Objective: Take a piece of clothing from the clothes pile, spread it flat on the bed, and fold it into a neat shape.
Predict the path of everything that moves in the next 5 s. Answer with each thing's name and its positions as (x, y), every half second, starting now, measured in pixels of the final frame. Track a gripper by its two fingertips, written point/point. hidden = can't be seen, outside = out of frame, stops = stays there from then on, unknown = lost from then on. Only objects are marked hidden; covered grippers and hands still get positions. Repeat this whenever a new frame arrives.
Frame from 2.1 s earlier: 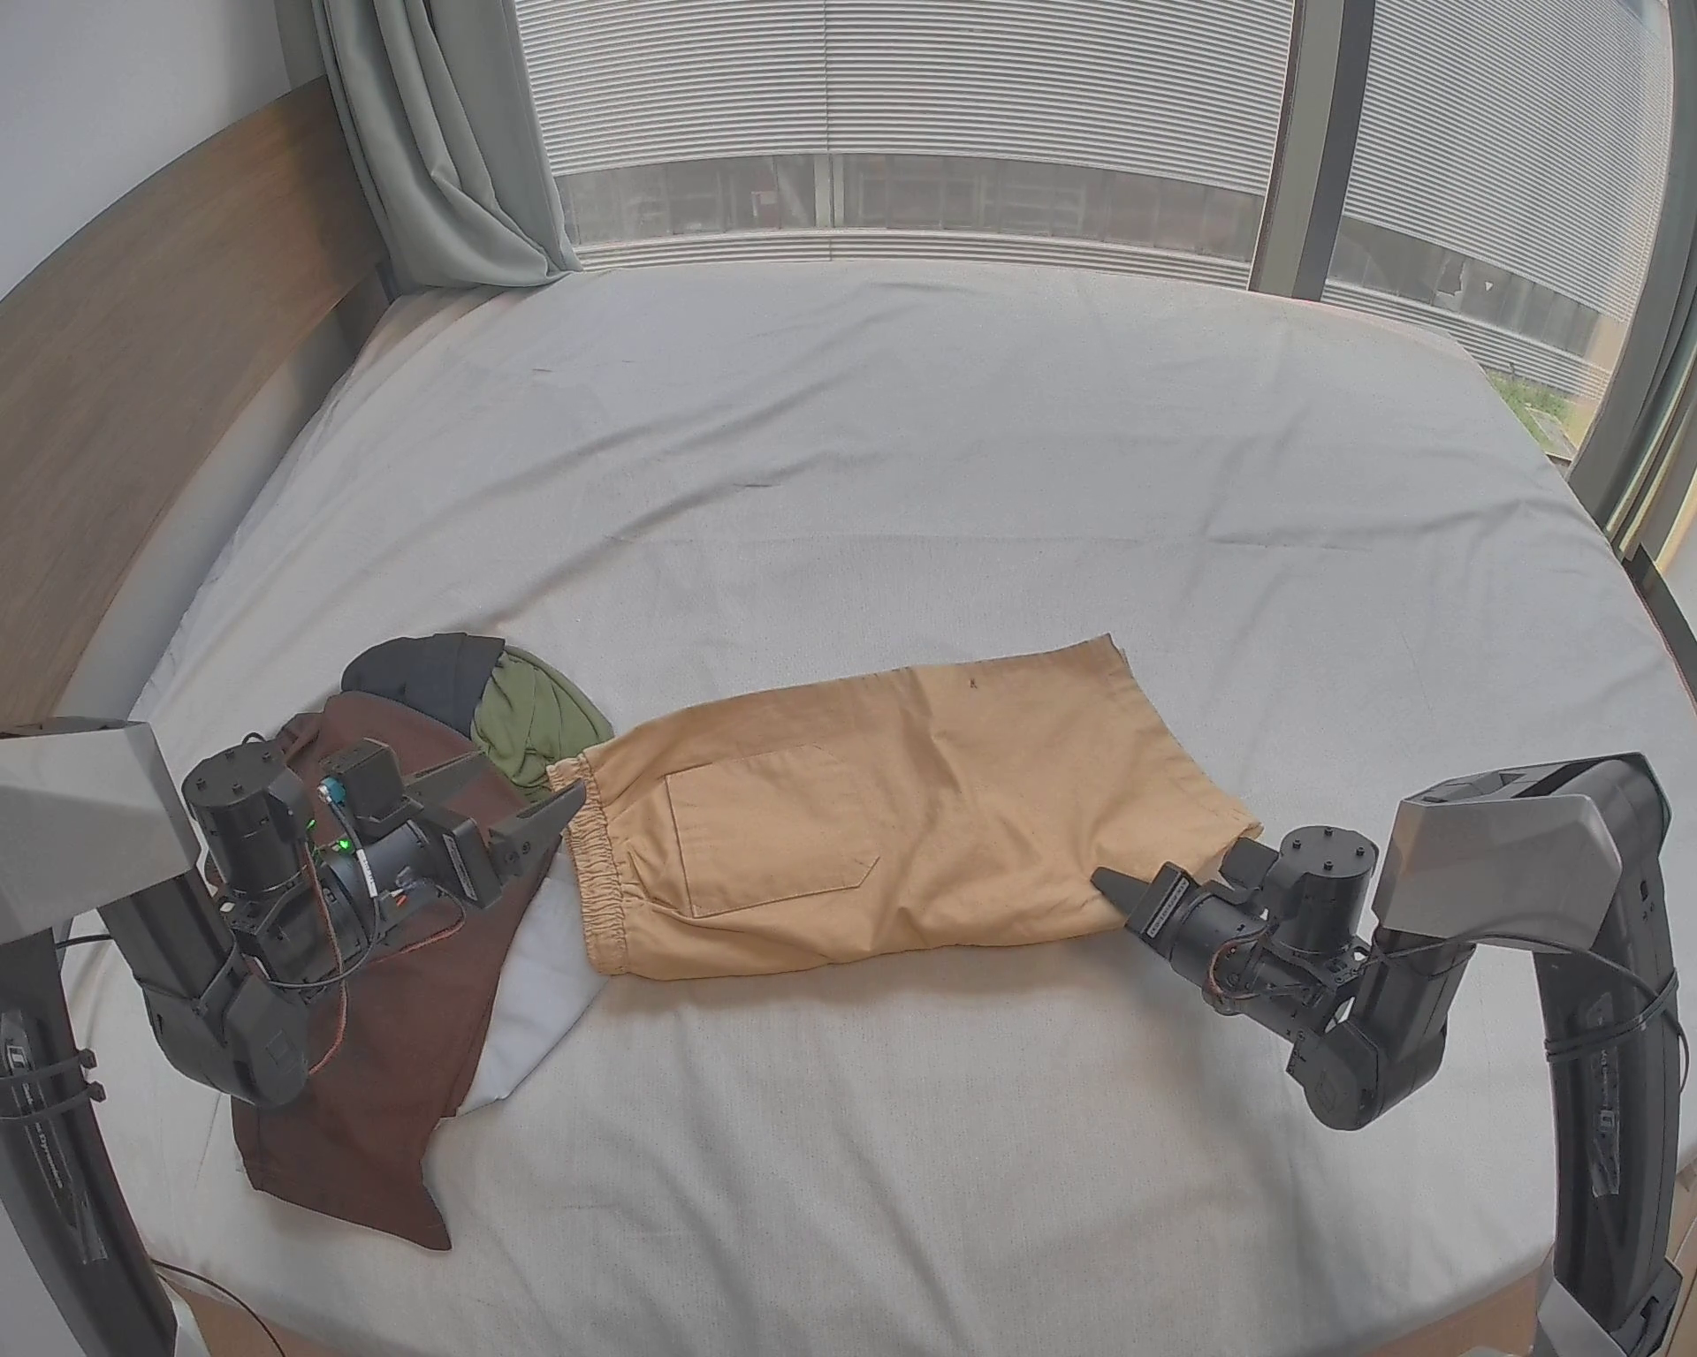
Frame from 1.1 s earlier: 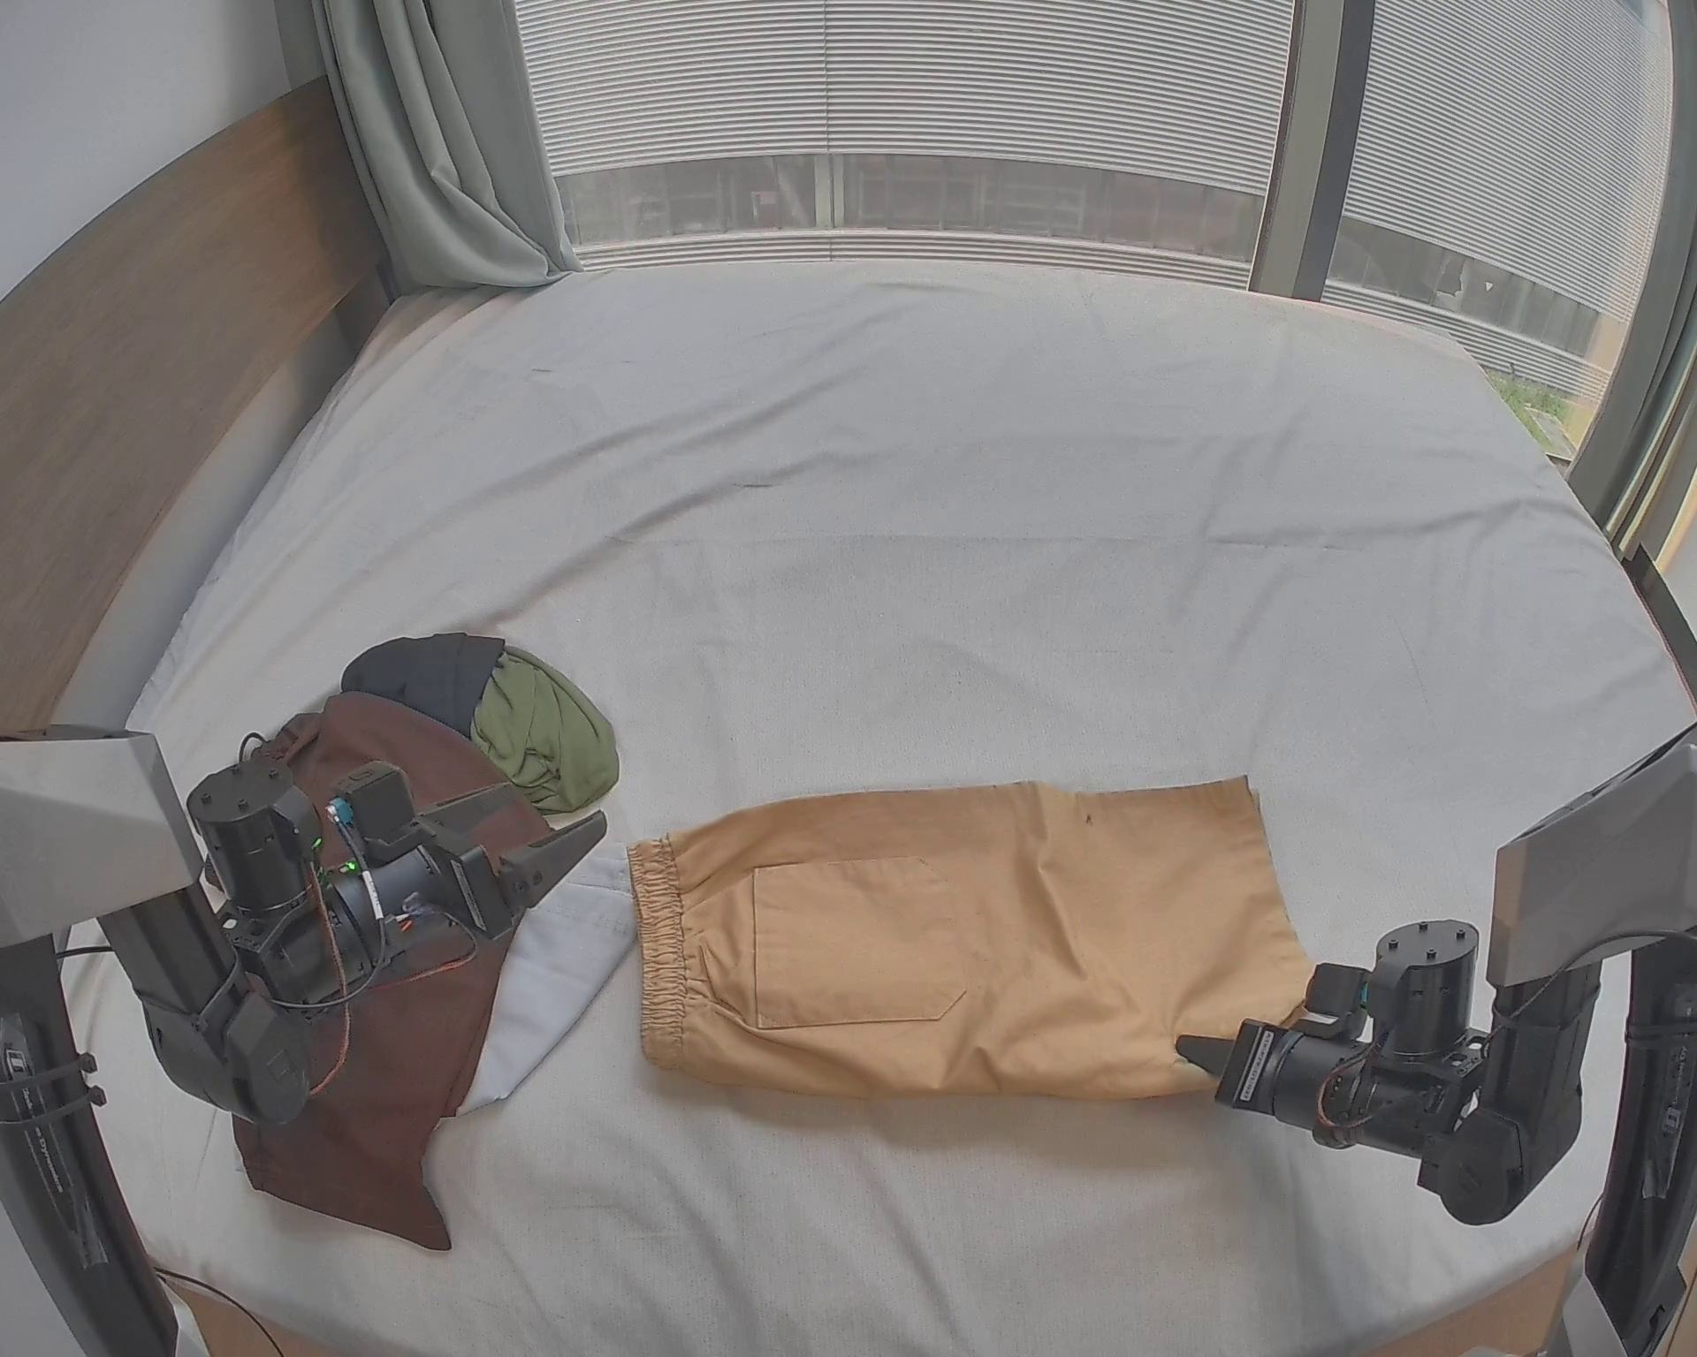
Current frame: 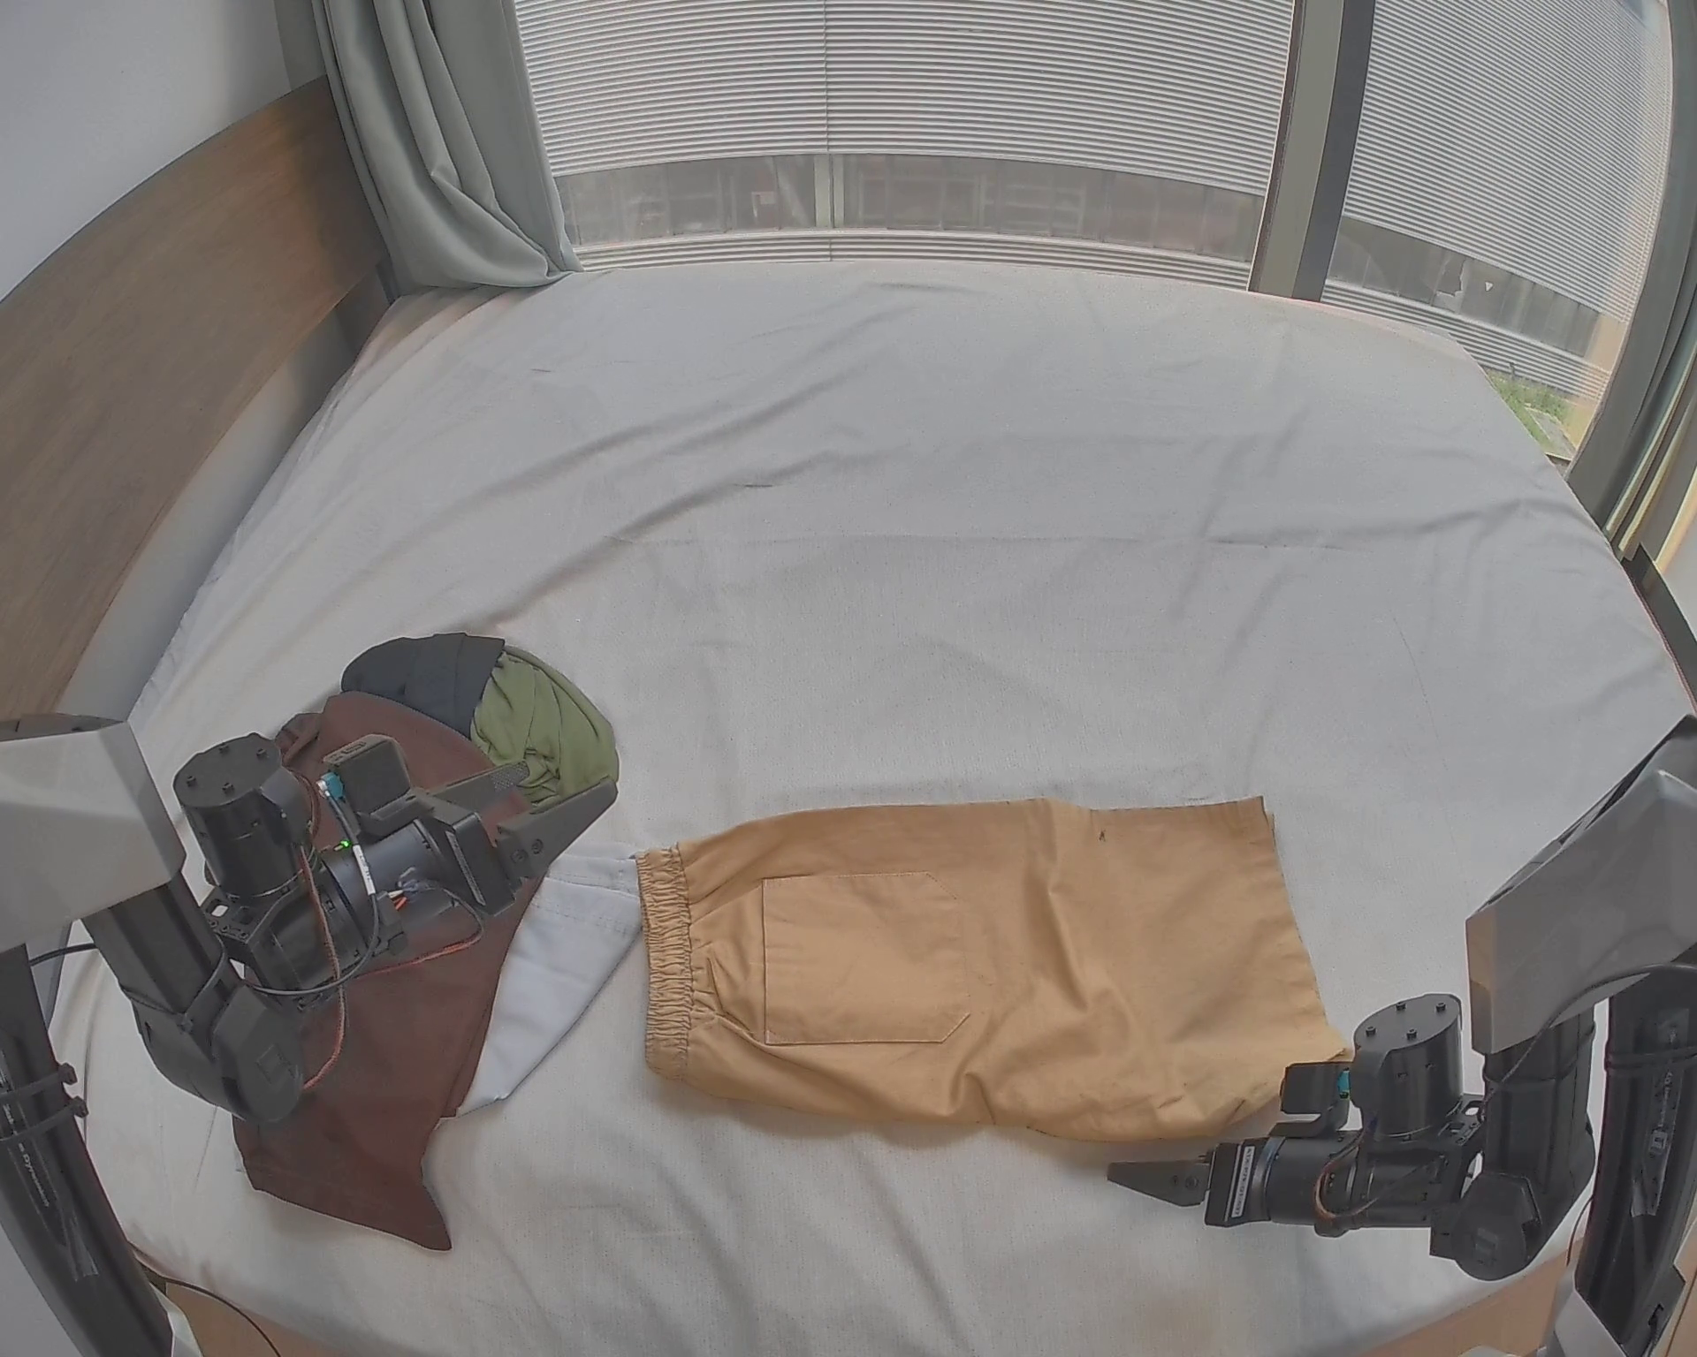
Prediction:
robot's left gripper: (529, 772)/(612, 792) (528, 772)/(612, 793) (539, 785)/(624, 807) (565, 823)/(648, 849) (593, 912)/(672, 930) (617, 989)/(695, 1005) (645, 1033)/(718, 1036) (685, 1069)/(752, 1048) (702, 1030)/(763, 987) (721, 1012)/(748, 994) (705, 1005)/(714, 1001)
robot's right gripper: (1113, 1166)/(1200, 1160) (1089, 1146)/(1170, 1129) (1120, 1049)/(1188, 1027) (1163, 912)/(1219, 910) (1165, 911)/(1221, 910) (1157, 926)/(1215, 923) (1151, 937)/(1210, 932) (1142, 951)/(1203, 946) (1139, 955)/(1201, 951) stops

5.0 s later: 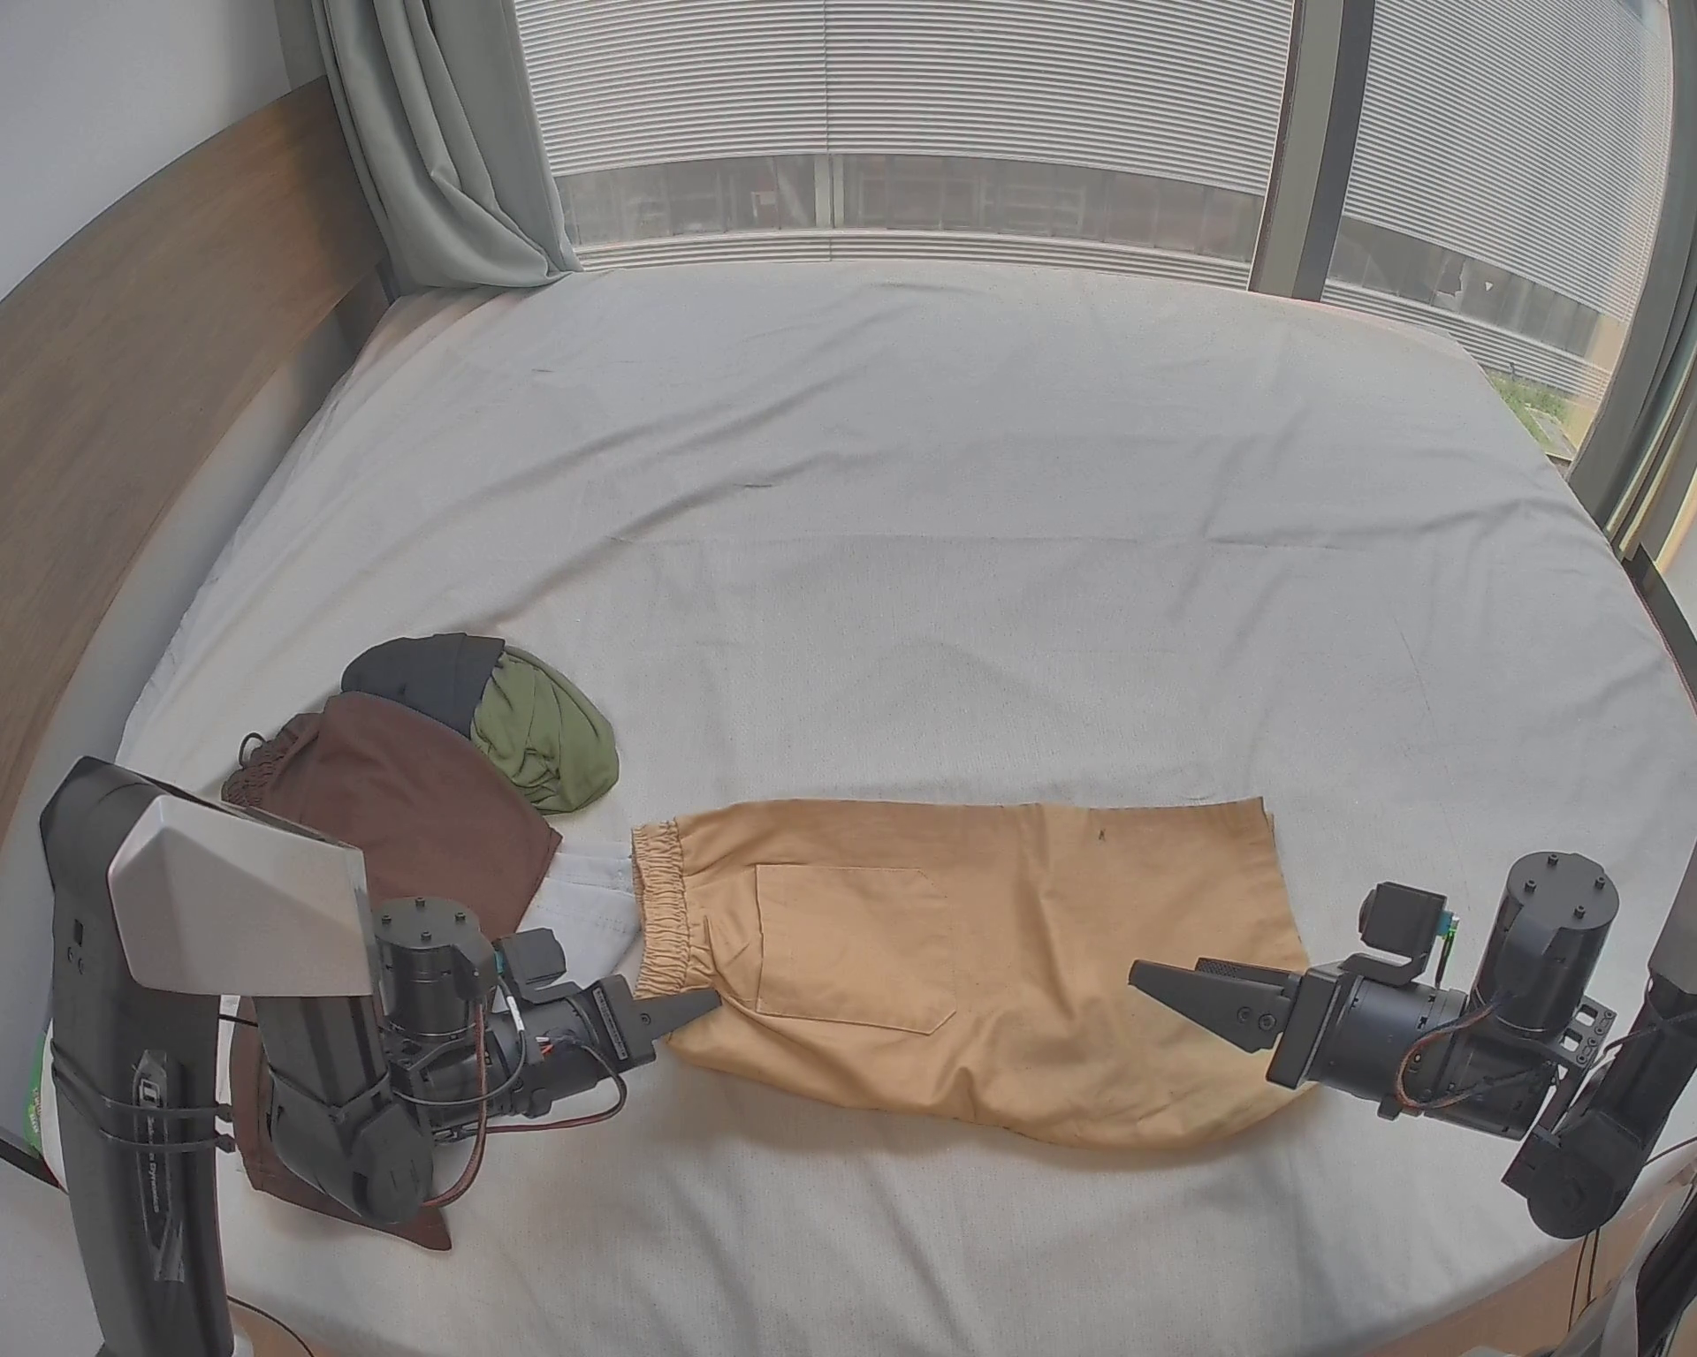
tan shorts: (986, 965) (941, 975) (902, 980) (862, 984) (854, 987) (869, 989) (883, 991) (905, 989) (926, 986) (951, 991) (974, 999)
robot's left gripper: (705, 1005)/(714, 1001) (640, 1001)/(650, 998) (581, 973)/(591, 971) (532, 972)/(542, 971) (572, 981)/(583, 981) (629, 986)/(641, 987) (665, 977)/(678, 980) (758, 971)/(771, 976) (825, 984)/(838, 990) (896, 1003)/(909, 1009) (978, 1024)/(992, 1031)
robot's right gripper: (1137, 967)/(1200, 961) (1137, 967)/(1201, 961) (1139, 966)/(1202, 960) (1139, 967)/(1202, 961) (1140, 965)/(1203, 960) (1141, 964)/(1204, 959) (1146, 953)/(1208, 950) (1150, 945)/(1211, 941) (1151, 941)/(1211, 938) (1165, 908)/(1223, 909) (1174, 884)/(1231, 888)

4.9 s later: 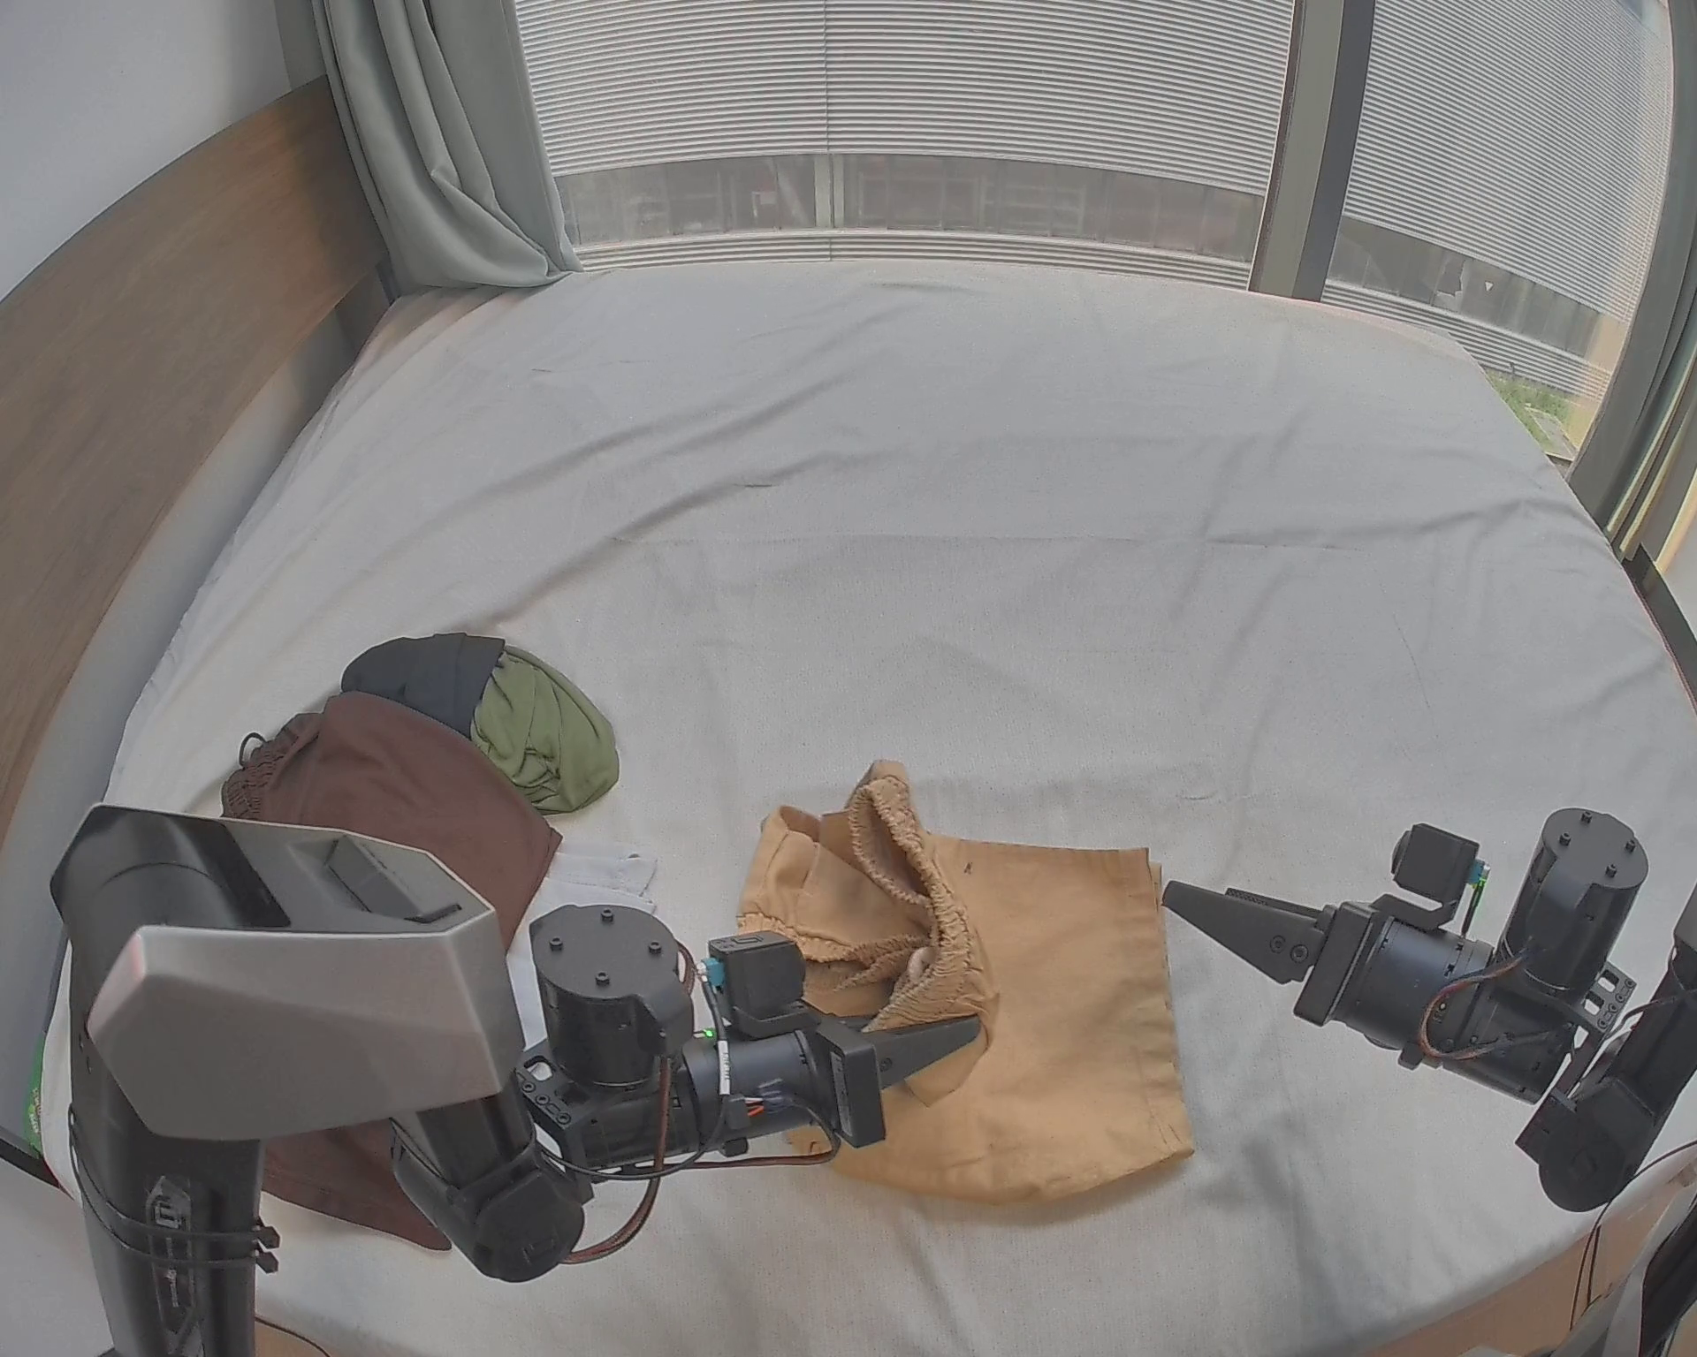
tan shorts: (971, 997) (989, 1007) (992, 1012) (996, 1016) stops
robot's left gripper: (959, 1020)/(972, 1026) (1006, 1056)/(1020, 1062) (1025, 1059)/(1039, 1065) (1024, 1068)/(1037, 1074) (1005, 1054)/(1093, 1095) (971, 991)/(1073, 1030) (777, 921)/(878, 955) (662, 929)/(752, 990) (634, 917)/(722, 978) stops
robot's right gripper: (1172, 888)/(1229, 892) (1180, 865)/(1237, 872) (1184, 857)/(1239, 865) (1188, 851)/(1243, 860) (1190, 848)/(1245, 858) (1173, 874)/(1231, 882) (1131, 934)/(1198, 941) (1063, 930)/(1138, 930) (1085, 933)/(1108, 933) (1172, 903)/(1179, 902) (1155, 913)/(1185, 912)

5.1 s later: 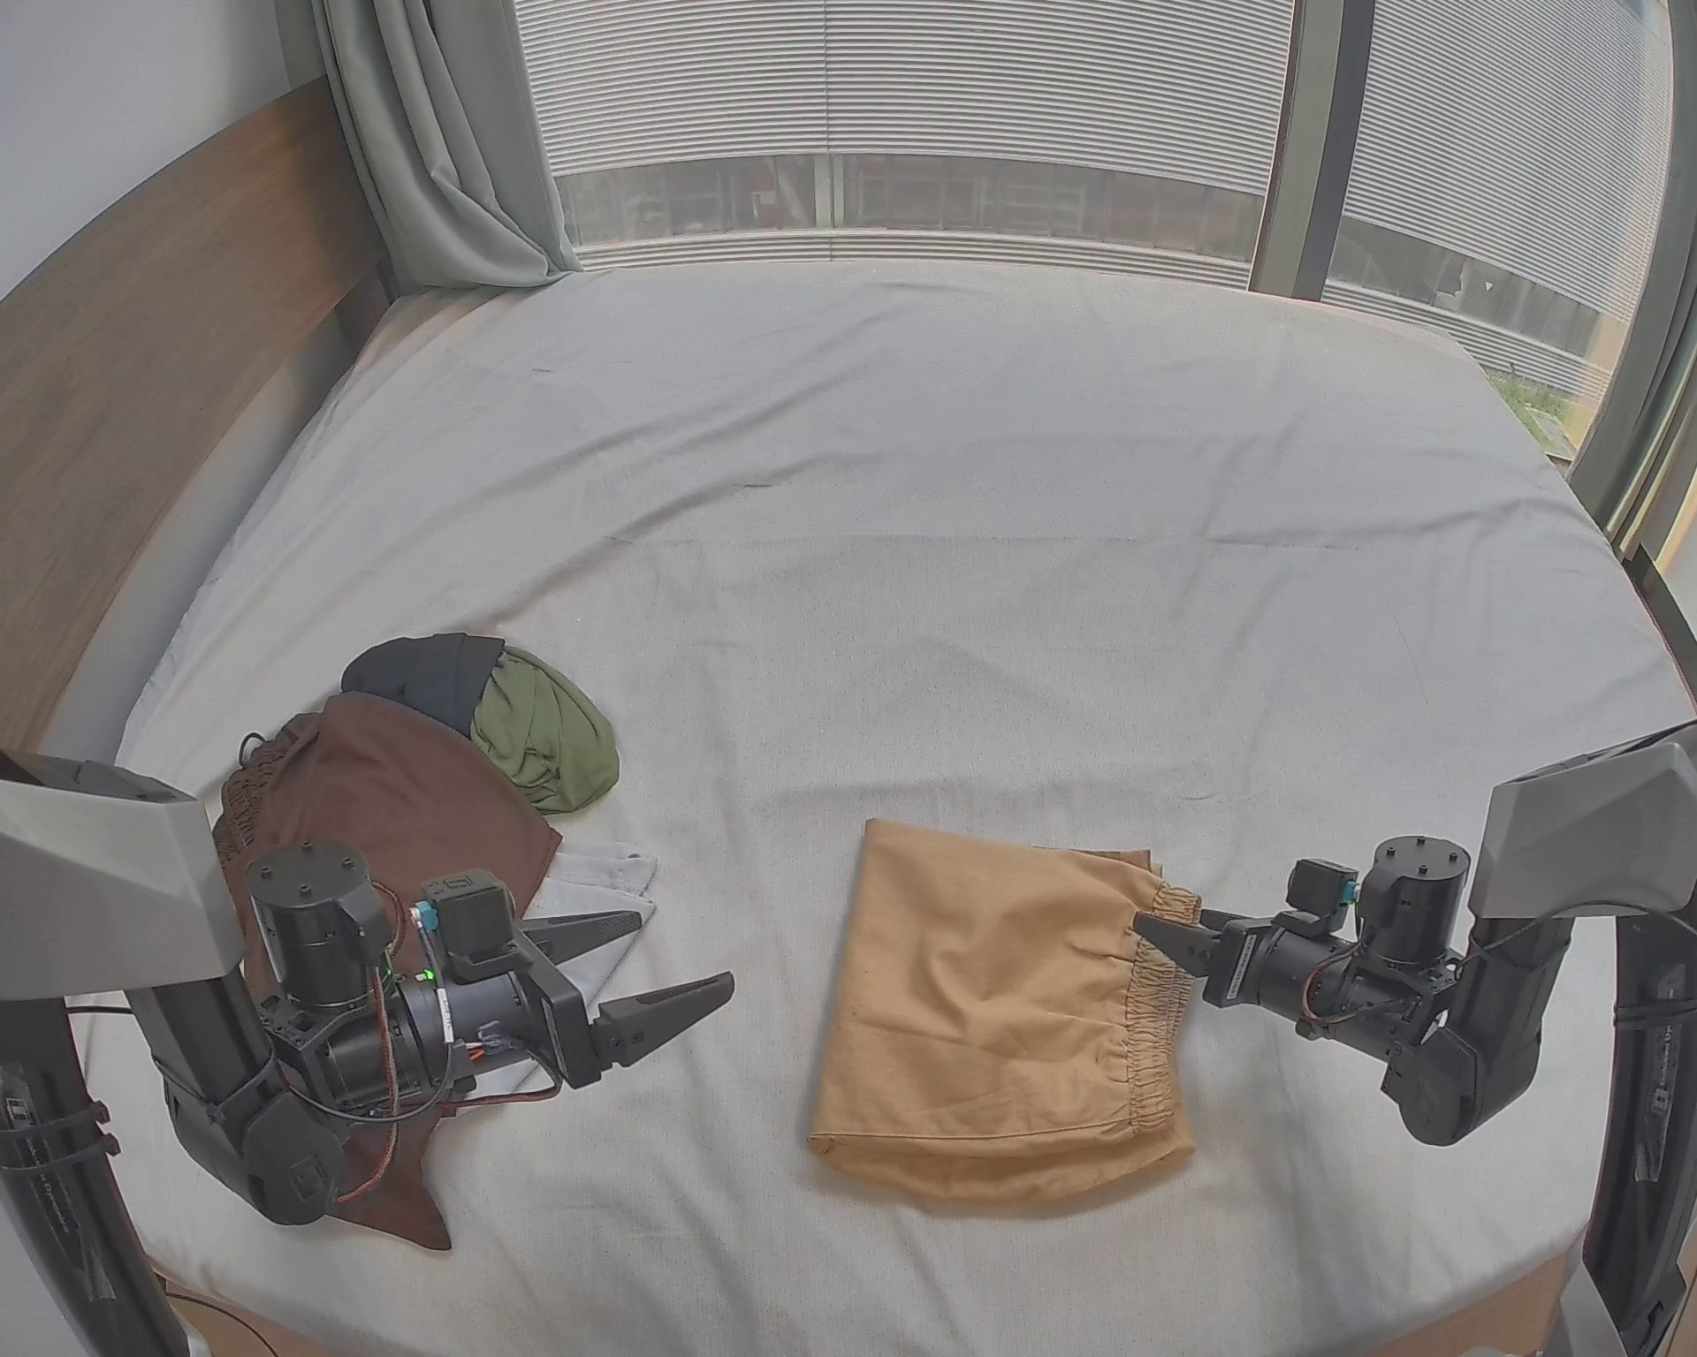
tan shorts: (1002, 1020) (1002, 1020) (1002, 1020) (1002, 1020) (1002, 1020) (999, 1018) (996, 1016) (994, 1008) (994, 991) (998, 979) (1006, 971)
robot's left gripper: (639, 923)/(727, 986) (638, 926)/(725, 989) (636, 930)/(724, 993) (639, 934)/(725, 1000) (641, 940)/(726, 1012) (641, 941)/(725, 1013) (641, 940)/(725, 1012) (627, 931)/(713, 1010) (575, 916)/(664, 1015) (566, 930)/(654, 1028) (562, 938)/(651, 1036)
robot's right gripper: (1140, 914)/(1201, 910) (1145, 993)/(1221, 970) (1147, 1075)/(1219, 1048) (1129, 1115)/(1202, 1091) (1067, 1120)/(1139, 1122) (1050, 1108)/(1122, 1112) (1082, 1114)/(1090, 1114) (1074, 1092)/(1083, 1092) (1073, 1030)/(1081, 1029) (1082, 992)/(1090, 991) (1100, 959)/(1106, 957)

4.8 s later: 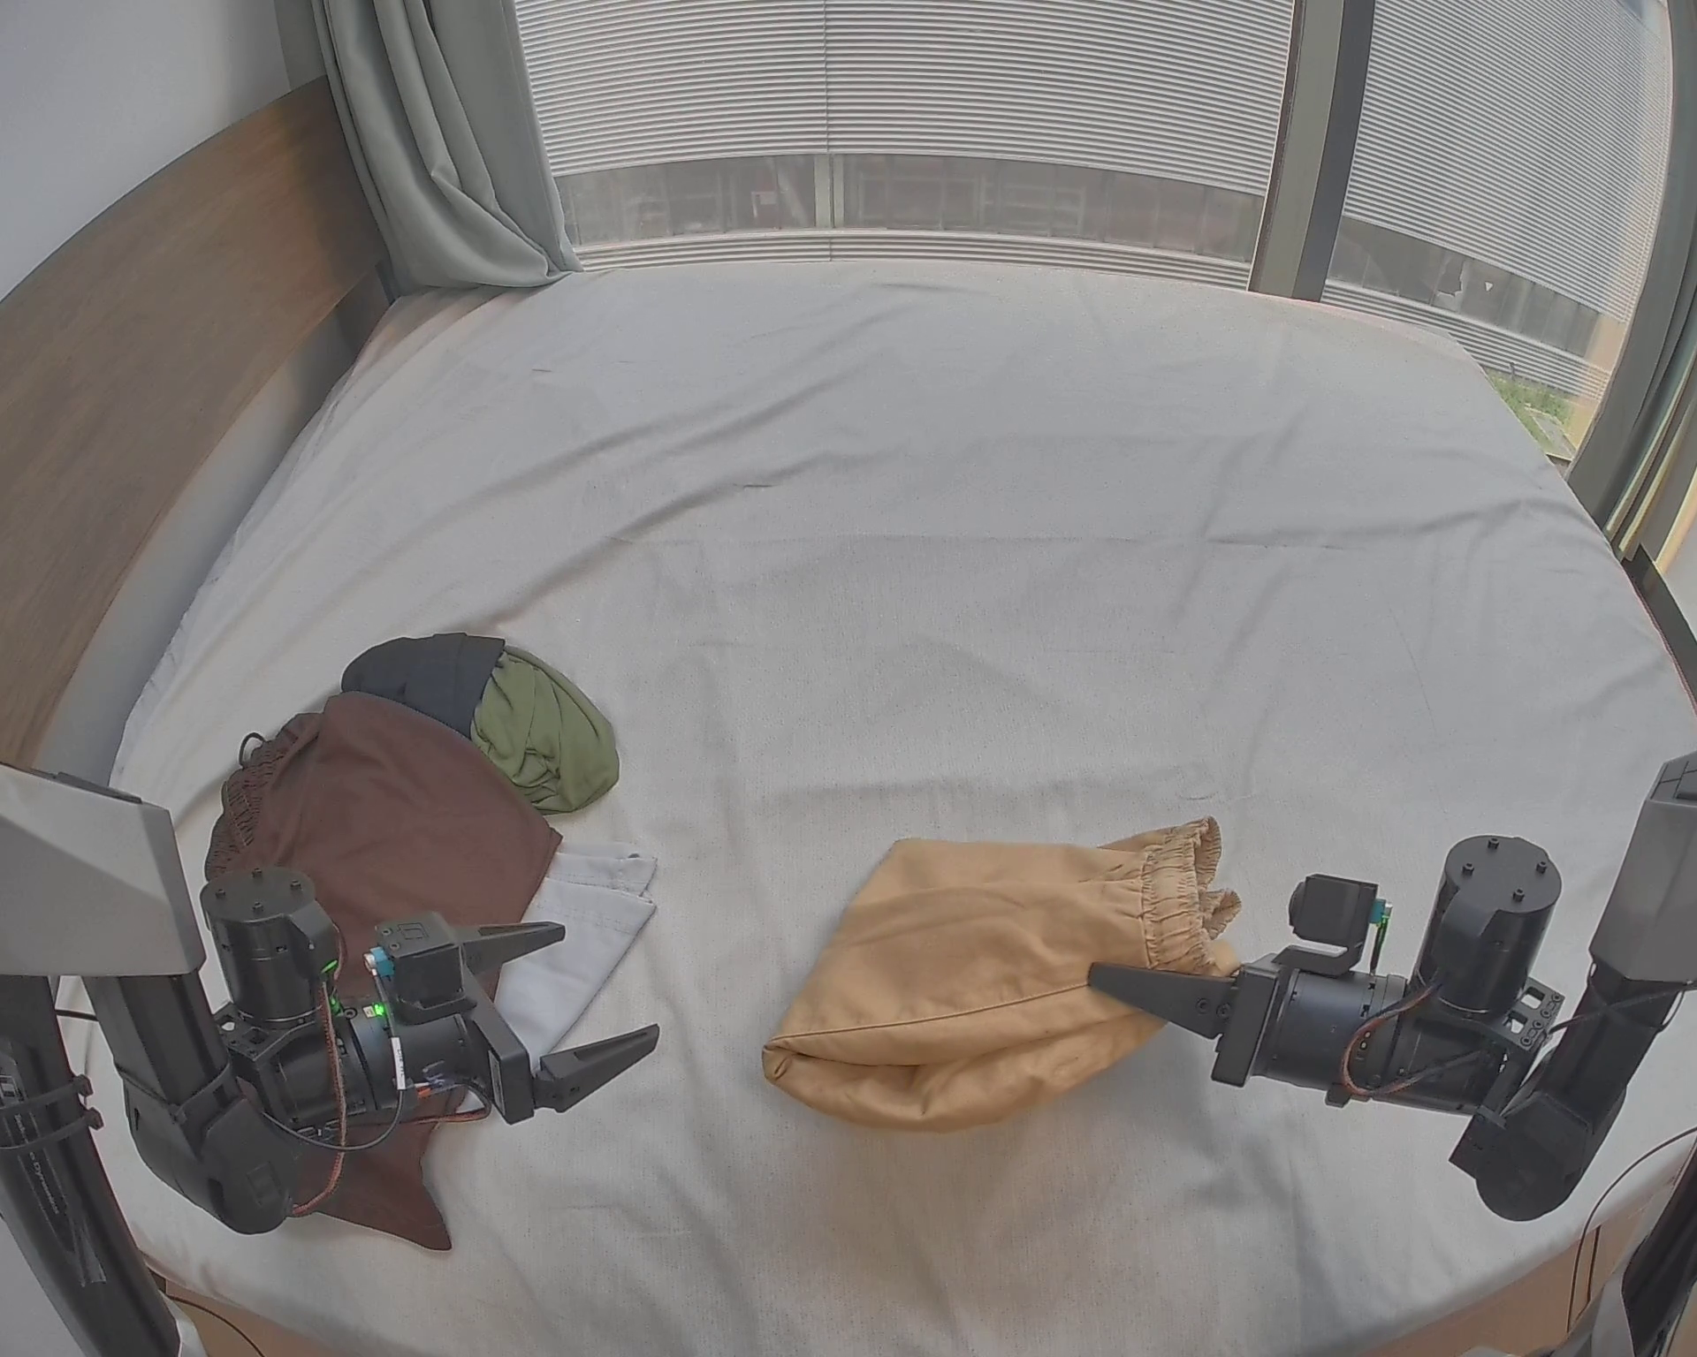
tan shorts: (1002, 973) (1002, 959) (990, 913) (983, 807) (968, 692) (955, 632) (962, 597) (967, 574) (958, 582) (942, 688) (944, 709)
robot's right gripper: (1093, 969)/(1100, 968) (1095, 944)/(1100, 942) (1079, 879)/(1083, 876) (1101, 747)/(1103, 746) (1049, 638)/(1051, 639) (1023, 537)/(1026, 541) (1021, 543)/(1024, 546) (1029, 468)/(1033, 472) (1013, 529)/(1017, 532) (1020, 702)/(1024, 705) (1012, 802)/(1017, 804)

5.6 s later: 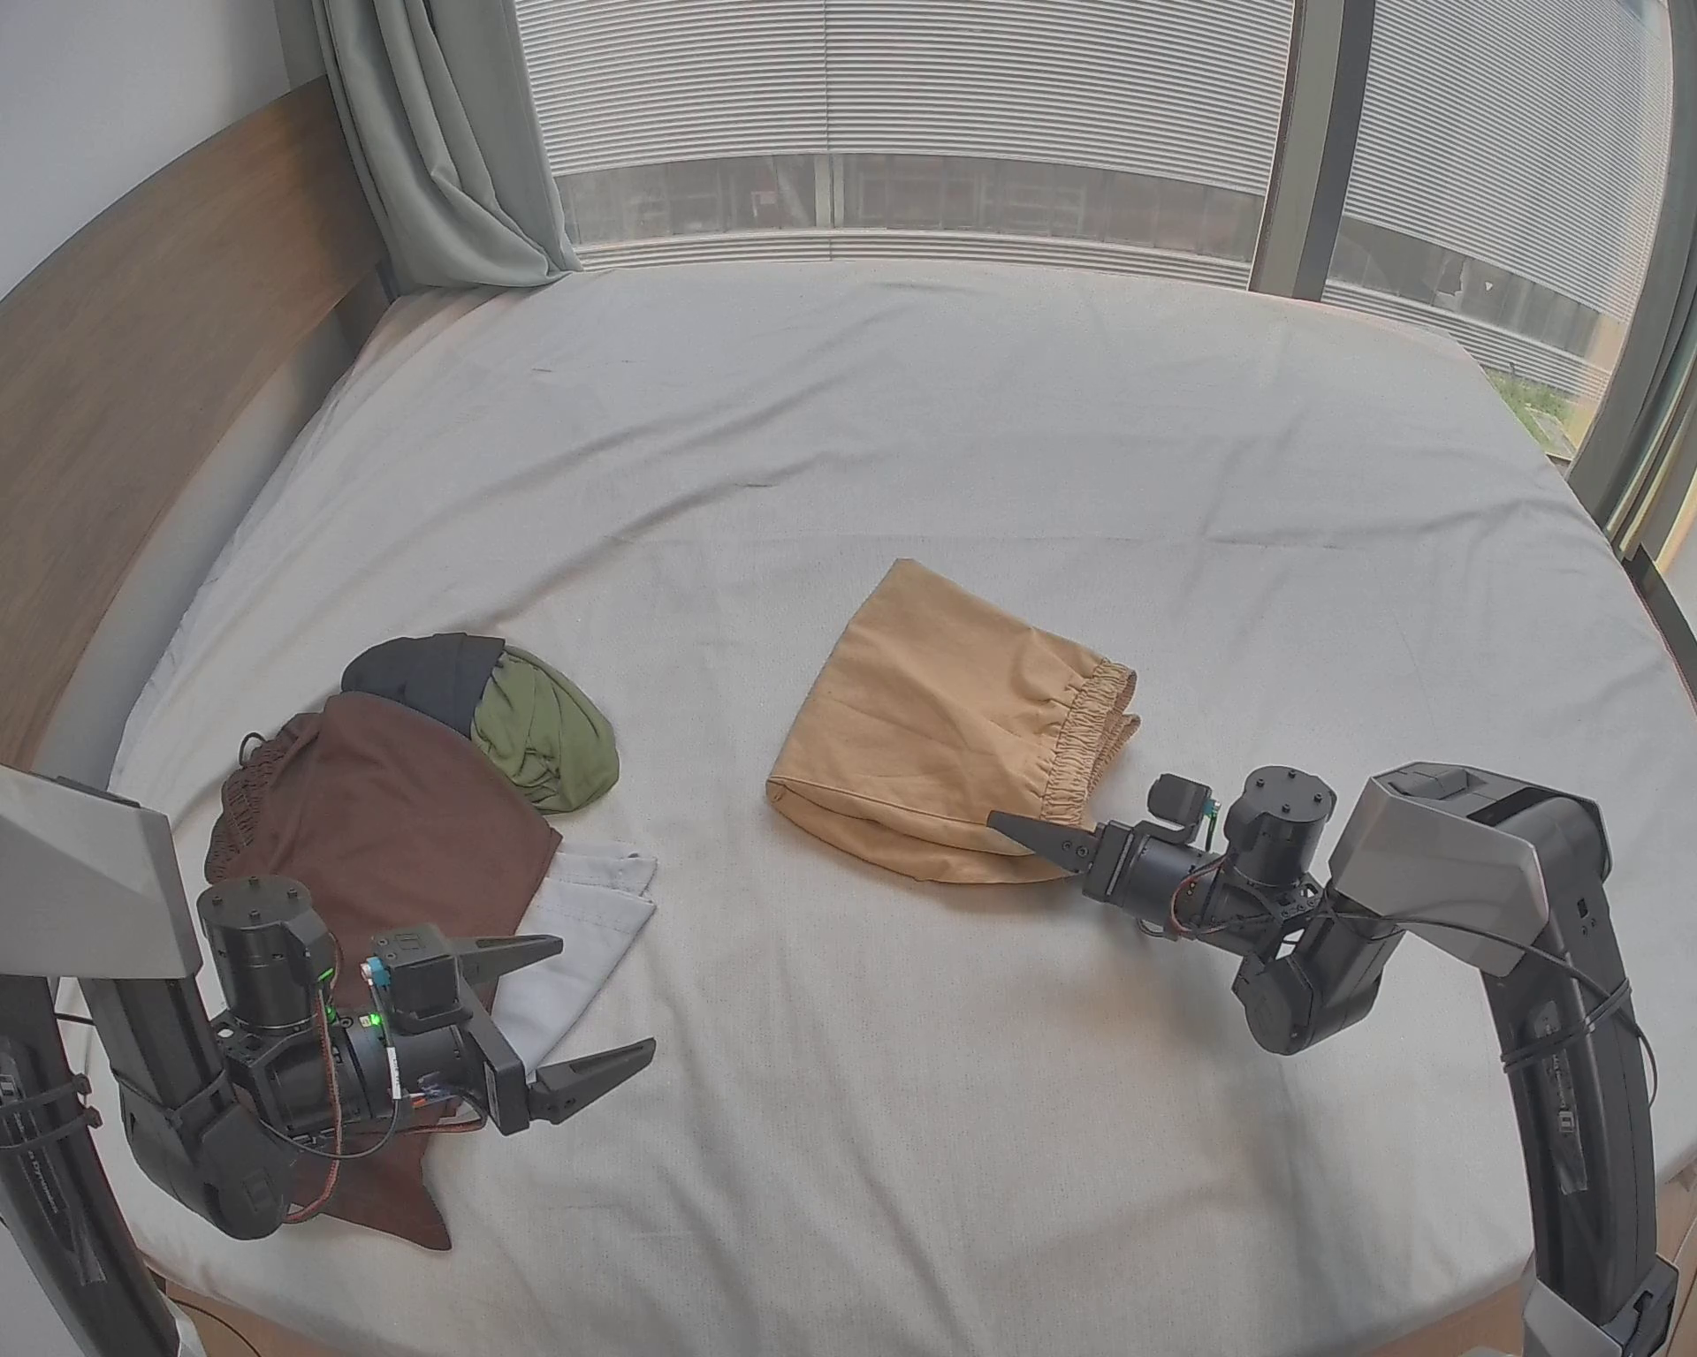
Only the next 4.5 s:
robot's left gripper: (563, 949)/(650, 1048) (560, 945)/(648, 1044) (560, 942)/(647, 1041) (560, 943)/(647, 1041) (561, 948)/(648, 1046) (566, 951)/(653, 1053) (587, 946)/(679, 1091) (442, 862)/(561, 1053) (277, 888)/(401, 1042) (134, 938)/(246, 1073)
robot's right gripper: (998, 813)/(1037, 826) (1077, 775)/(1114, 792) (1062, 710)/(1098, 726) (1012, 747)/(1051, 760) (997, 797)/(1039, 807) (1018, 741)/(1059, 754) (1079, 794)/(1140, 766) (1189, 814)/(1274, 740) (1423, 766)/(1487, 677) (1664, 832)/outside

